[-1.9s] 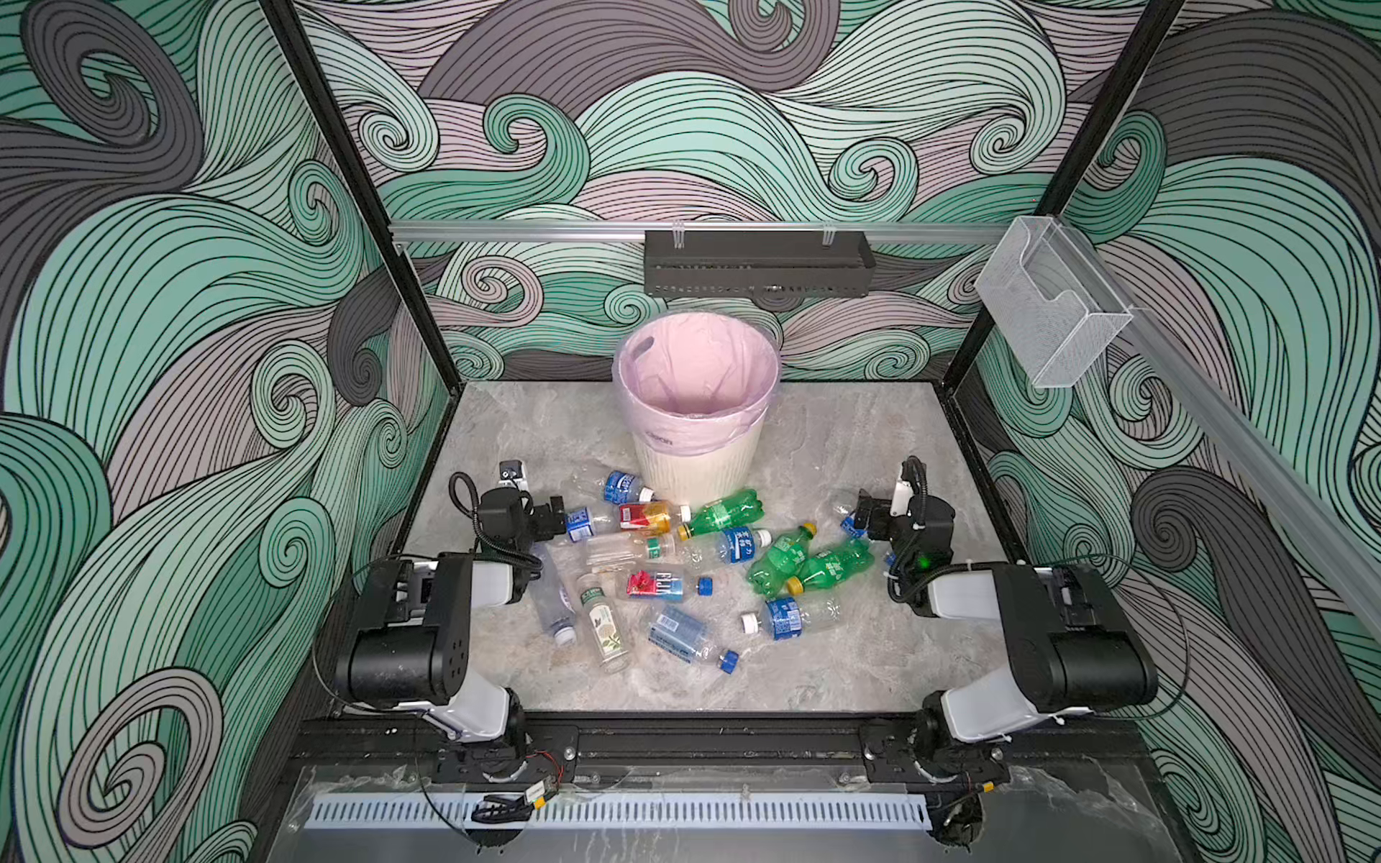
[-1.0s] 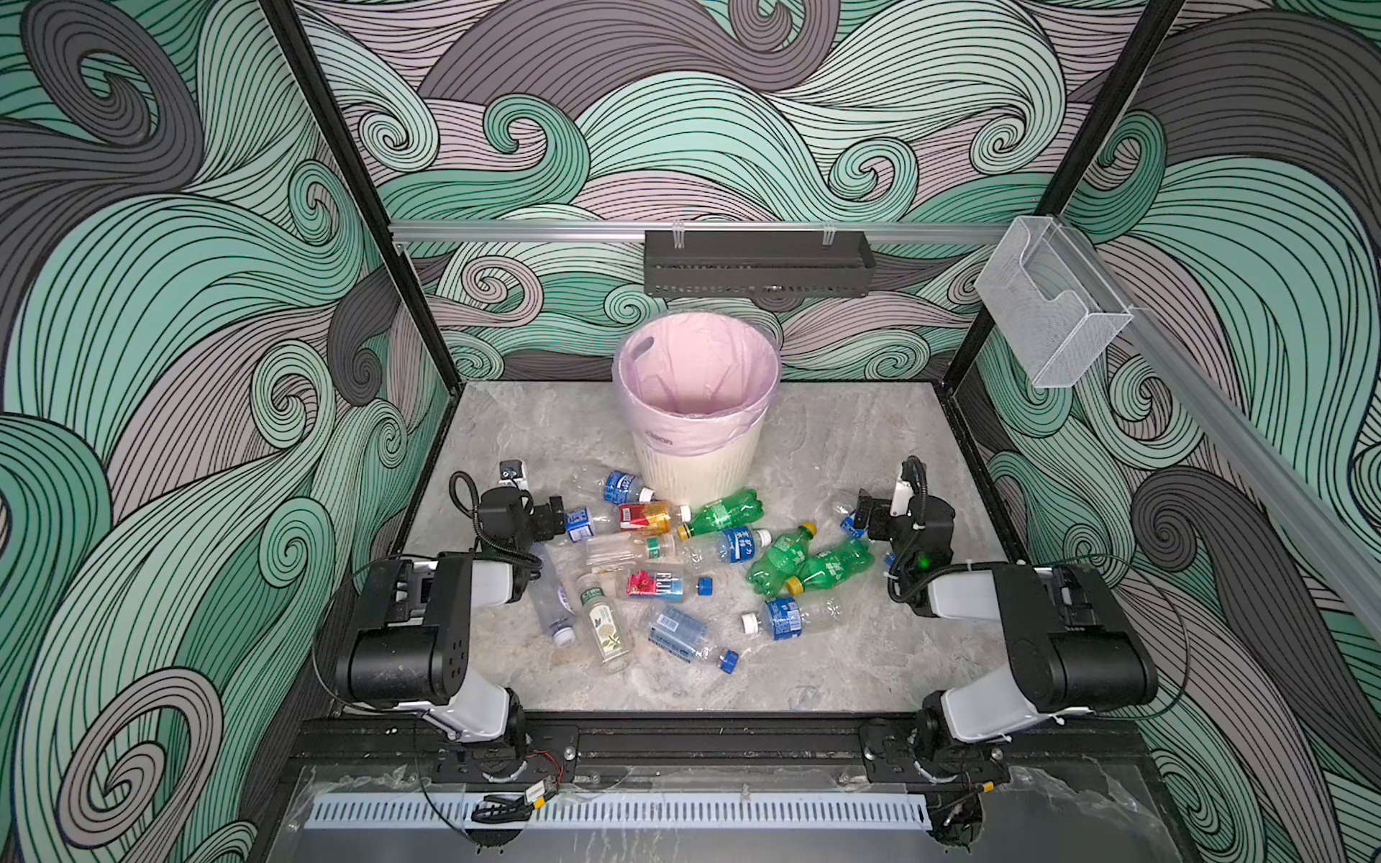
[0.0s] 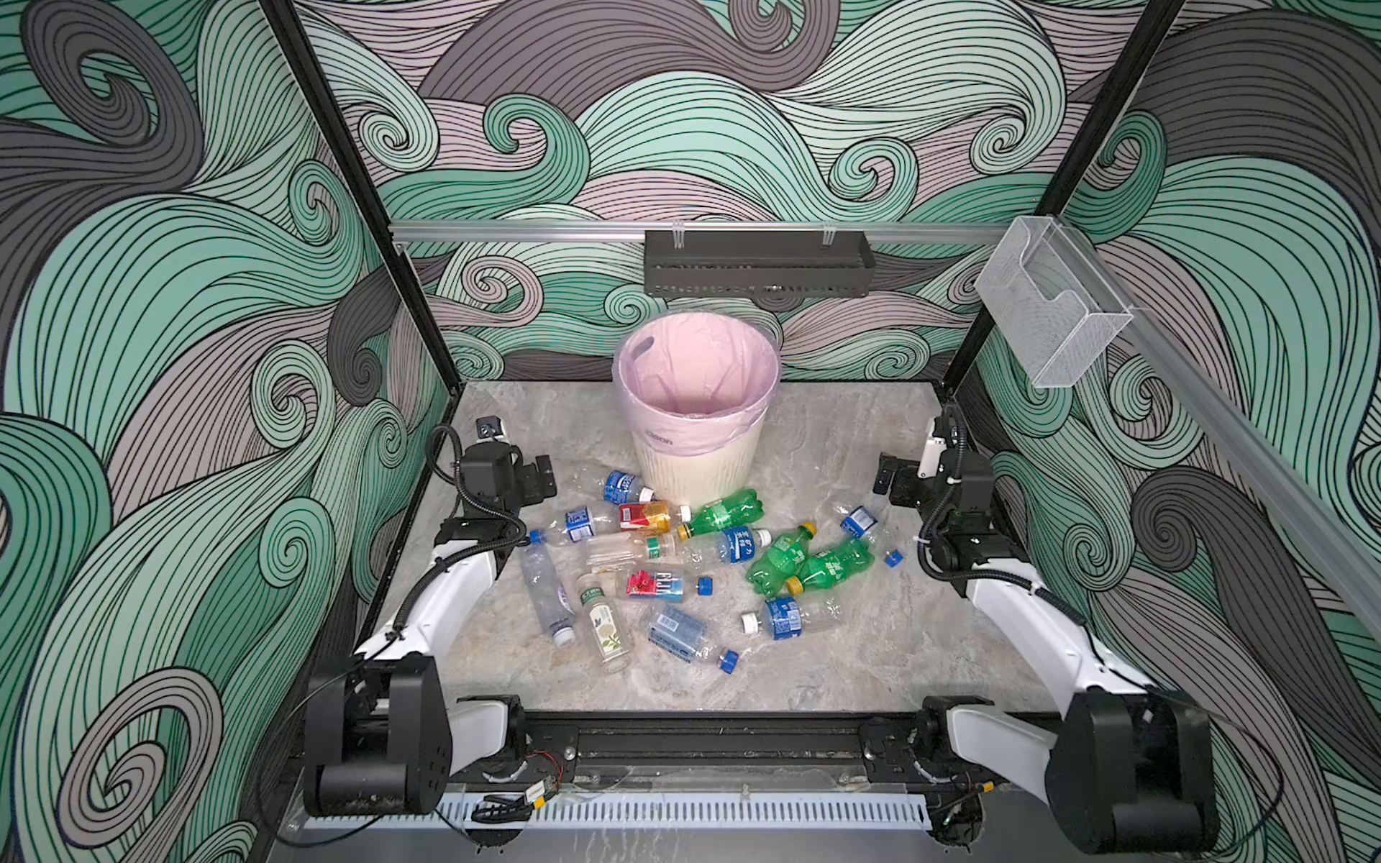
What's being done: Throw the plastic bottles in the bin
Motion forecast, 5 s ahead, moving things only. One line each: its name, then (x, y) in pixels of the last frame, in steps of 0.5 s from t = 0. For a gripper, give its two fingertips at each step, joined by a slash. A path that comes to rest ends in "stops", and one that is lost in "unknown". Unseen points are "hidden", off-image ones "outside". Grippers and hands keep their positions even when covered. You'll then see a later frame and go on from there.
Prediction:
clear bottle with blue cap and blue label: (865, 531) (865, 531) (865, 531) (863, 528) (864, 524) (873, 505) (859, 450) (806, 382) (697, 398) hidden hidden
robot's left gripper: (488, 472)/(542, 461) (494, 490)/(552, 479) (480, 527)/(540, 510) (482, 537)/(541, 519) (481, 538)/(541, 522) (485, 539)/(545, 523) (494, 543)/(551, 527) (499, 543)/(555, 525) (499, 565)/(553, 540) (509, 585)/(556, 558) (520, 605)/(561, 580)
robot's right gripper: (882, 457)/(940, 464) (855, 490)/(907, 494) (847, 522)/(890, 524) (841, 524)/(879, 526) (849, 518)/(877, 520) (867, 496)/(893, 498) (849, 446)/(871, 445) (802, 394)/(819, 389) (711, 341)/(743, 334) (770, 395)/(811, 376) (785, 472)/(832, 458)

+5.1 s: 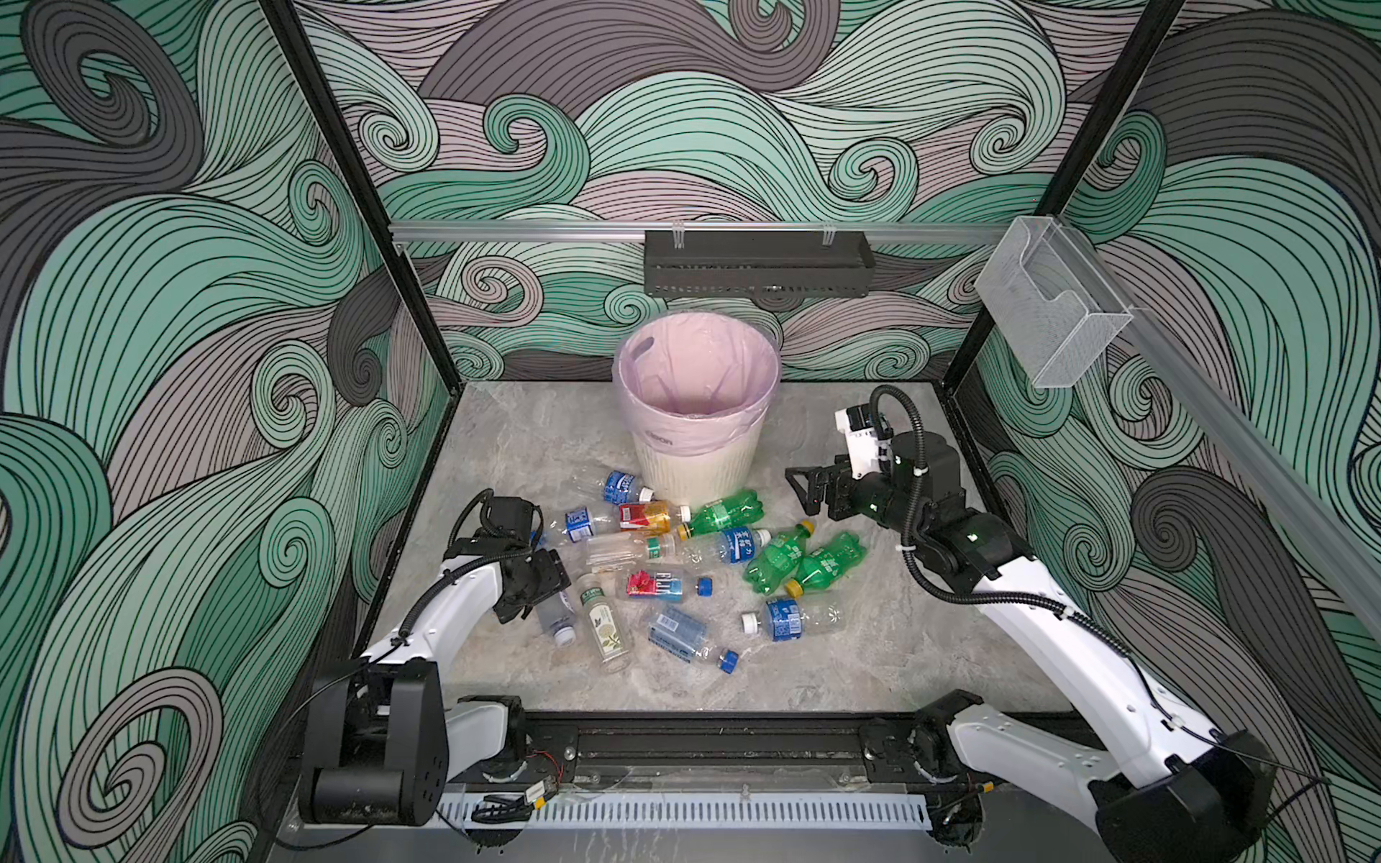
clear bottle with white cap: (548, 593) (544, 590) (534, 573) (543, 543) (617, 463) (688, 378) hidden hidden hidden hidden hidden
green bottle with yellow cap: (826, 563) (826, 563) (826, 563) (826, 563) (826, 563) (826, 563) (826, 563) (826, 563) (826, 560) (826, 545) (833, 535)
robot's left gripper: (523, 604)/(563, 581) (534, 600)/(559, 585) (519, 561)/(544, 547) (521, 536)/(548, 527) (572, 375)/(595, 369) (616, 358)/(661, 350) (521, 456)/(582, 449) (511, 519)/(571, 510) (509, 527)/(570, 517) stops
robot's right gripper: (788, 472)/(834, 460) (792, 471)/(838, 462) (796, 475)/(843, 467) (796, 479)/(843, 471) (799, 479)/(846, 472) (818, 488)/(870, 486) (843, 524)/(894, 540) (823, 551)/(865, 577) (814, 545)/(843, 566) (812, 529)/(840, 546) (816, 530)/(846, 542)

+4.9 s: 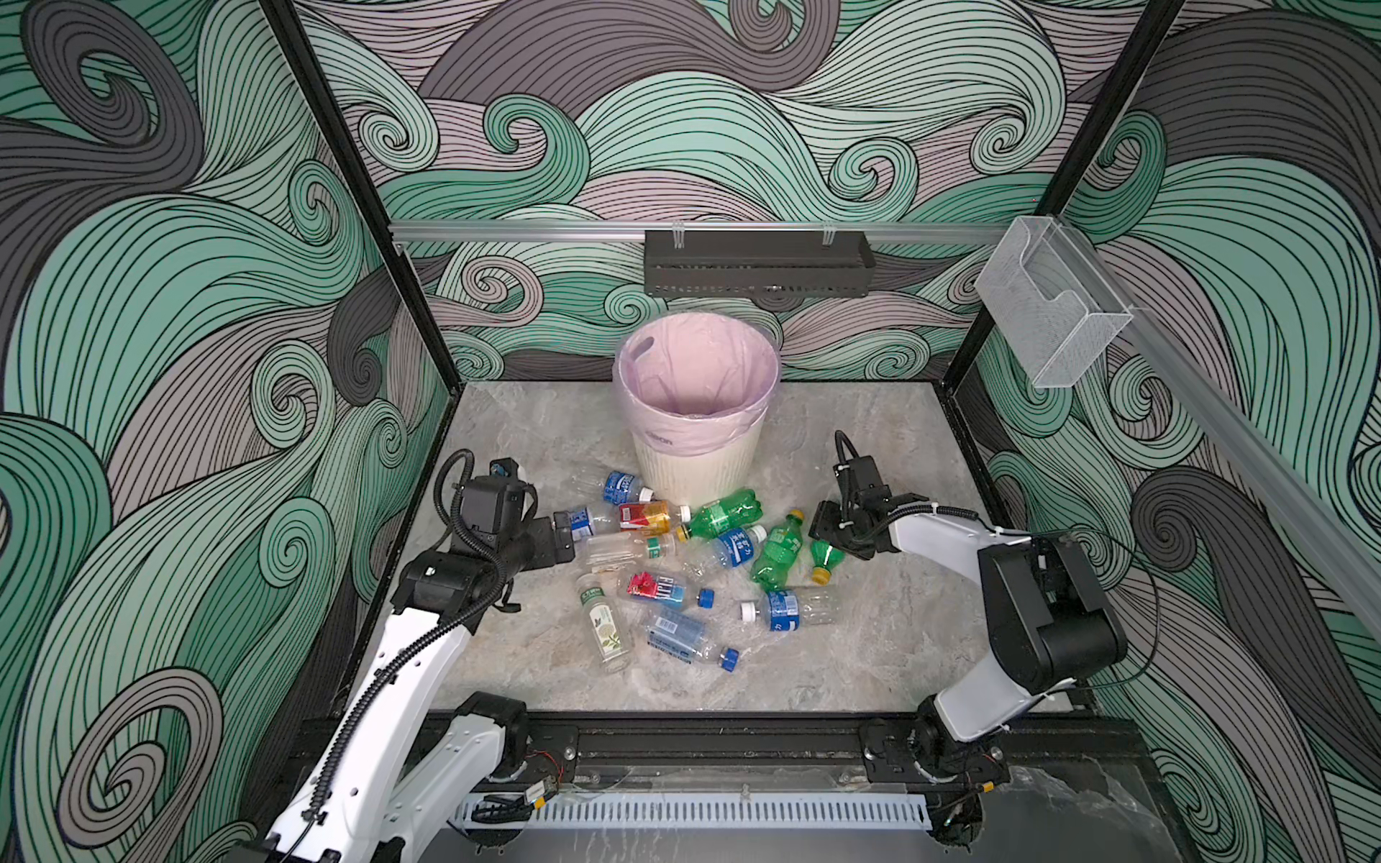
green bottle with yellow cap: (831, 542) (842, 506) (843, 464) (773, 309) hidden hidden hidden hidden hidden hidden hidden
robot's left gripper: (507, 537)/(568, 527) (508, 541)/(568, 531) (513, 541)/(572, 532) (518, 539)/(576, 530) (521, 535)/(579, 529) (544, 498)/(592, 508) (550, 508)/(591, 528) (562, 508)/(597, 529) (564, 517)/(597, 534) (568, 527)/(594, 536) (544, 520)/(572, 524)
robot's right gripper: (814, 528)/(845, 542) (828, 510)/(858, 518) (827, 459)/(853, 461) (740, 283)/(770, 281) (731, 361)/(772, 354) (807, 449)/(853, 446) (834, 465)/(882, 469) (835, 485)/(880, 494) stops

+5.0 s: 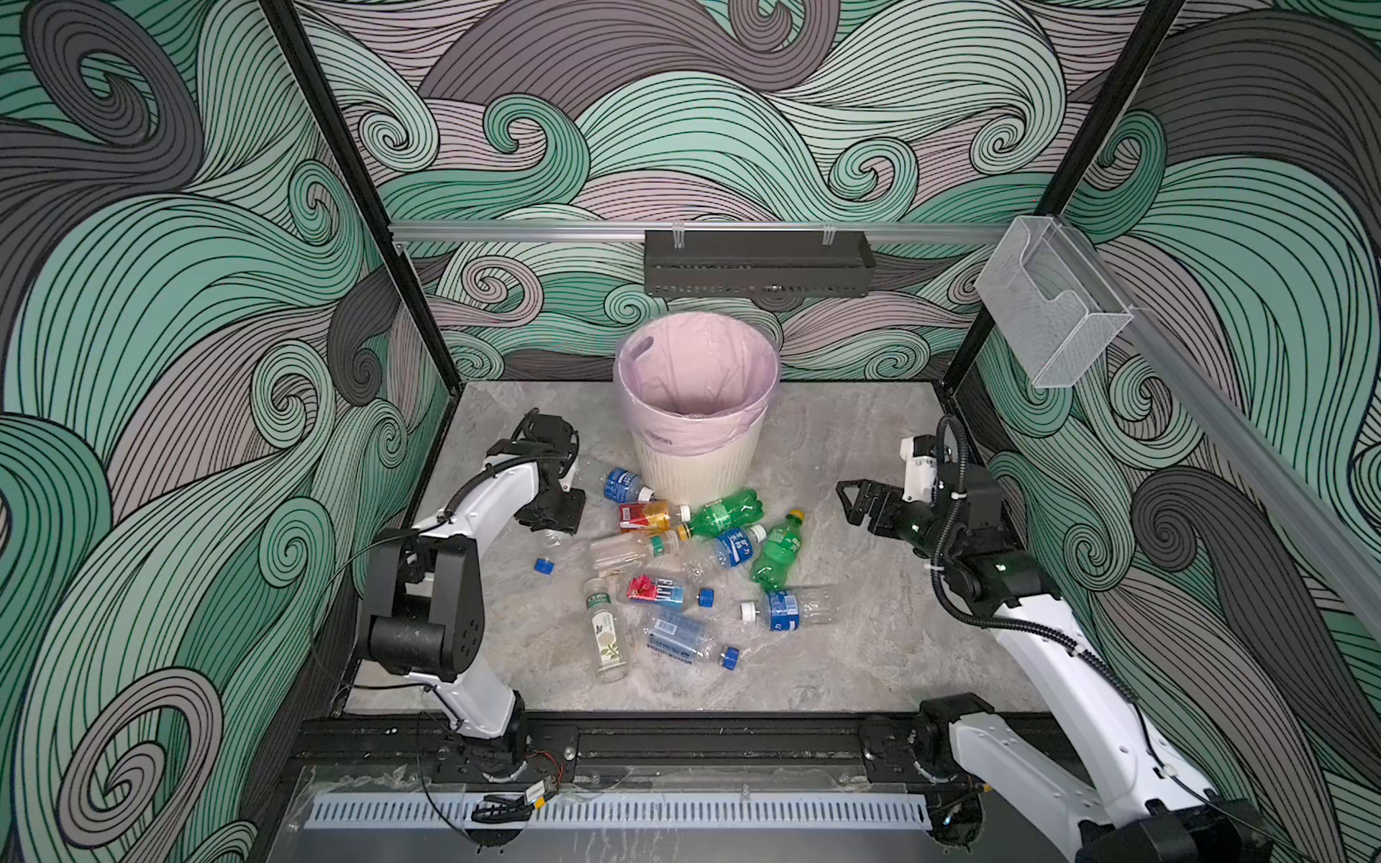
clear bottle with blue cap and blue label: (555, 533) (552, 513) (575, 446) hidden hidden hidden hidden hidden hidden hidden hidden
green bottle with yellow cap: (779, 550) (779, 550) (779, 550) (779, 550) (779, 550) (779, 550) (782, 550) (793, 543) (808, 525) (814, 489) (780, 389)
robot's left gripper: (547, 522)/(575, 526) (541, 499)/(572, 502) (556, 478)/(586, 483) (637, 296)/(676, 303) (578, 375)/(631, 379) (530, 500)/(588, 500) (523, 539)/(581, 533) (524, 545)/(581, 538) (527, 550)/(584, 543) stops
robot's right gripper: (839, 486)/(884, 496) (833, 489)/(877, 500) (829, 489)/(872, 500) (828, 488)/(868, 498) (829, 510)/(869, 521) (780, 537)/(817, 547) (767, 543)/(801, 553) (774, 542)/(808, 551) (787, 534)/(815, 539) (795, 492)/(822, 490) (768, 396)/(791, 392)

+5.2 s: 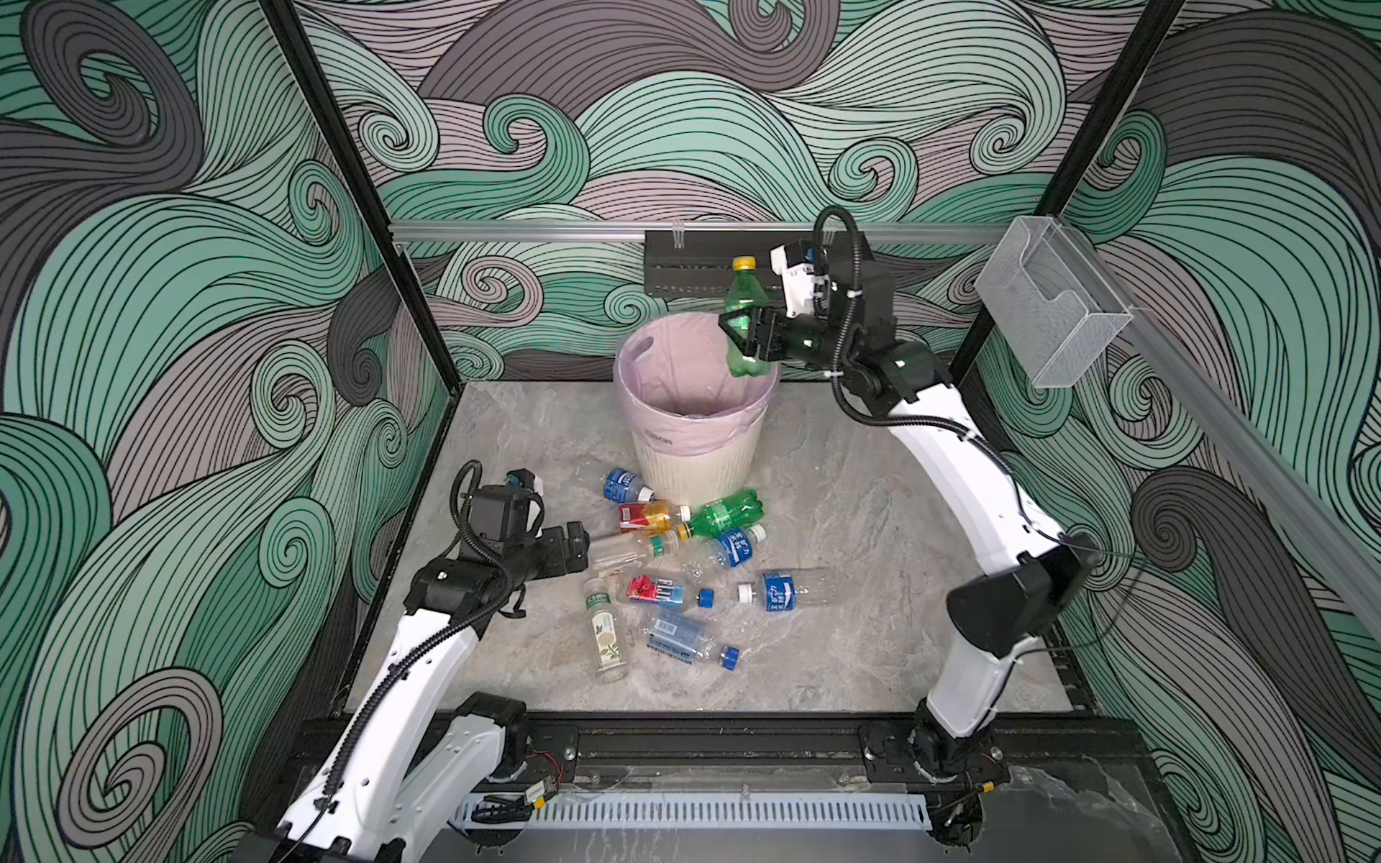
green bottle with yellow cap: (747, 319) (693, 423) (695, 406) (695, 406) (695, 406) (695, 406) (695, 406) (695, 406) hidden hidden hidden
blue-label bottle with white cap: (788, 589) (788, 585) (788, 585) (788, 585) (787, 586) (786, 587) (786, 569) (791, 538) (768, 472) (700, 391) (685, 386)
robot's right gripper: (721, 321)/(751, 320) (737, 398)/(775, 385) (782, 533)/(814, 495) (786, 592)/(805, 548) (782, 602)/(799, 561) (779, 612)/(795, 576) (778, 600)/(794, 572) (778, 557)/(799, 535) (796, 509)/(822, 494) (703, 317)/(744, 301) (744, 410)/(790, 385)

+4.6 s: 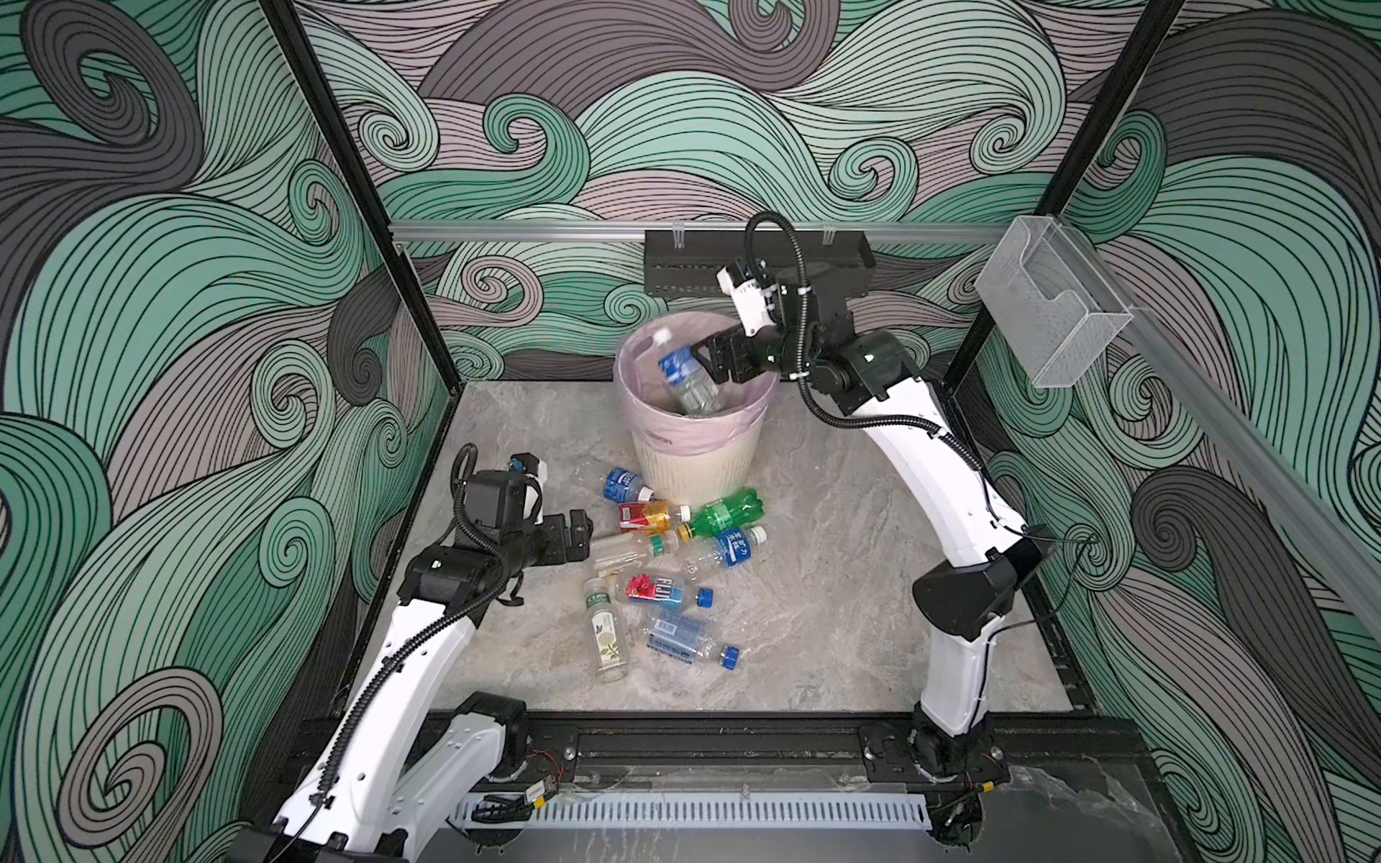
blue-label bottle with white cap: (686, 375) (685, 389) (684, 403) stops
clear bottle with green and white label: (604, 632) (604, 632) (604, 632) (604, 632) (600, 623) (578, 569) (624, 406) (690, 372) (706, 408) stops
robot's left gripper: (536, 529)/(591, 525) (542, 546)/(596, 541) (558, 597)/(614, 589) (576, 642)/(630, 635) (589, 641)/(622, 636) (565, 583)/(598, 577) (594, 419)/(626, 416) (645, 379)/(695, 377) (542, 444)/(601, 442) (522, 518)/(581, 506) (523, 529)/(581, 515)
robot's right gripper: (696, 349)/(737, 331) (759, 422)/(808, 396) (797, 474)/(851, 461) (801, 477)/(855, 467) (801, 482)/(855, 473) (802, 489)/(856, 479) (801, 506)/(852, 494) (782, 527)/(829, 507) (721, 576)/(749, 539) (685, 646)/(703, 607) (680, 660)/(697, 627)

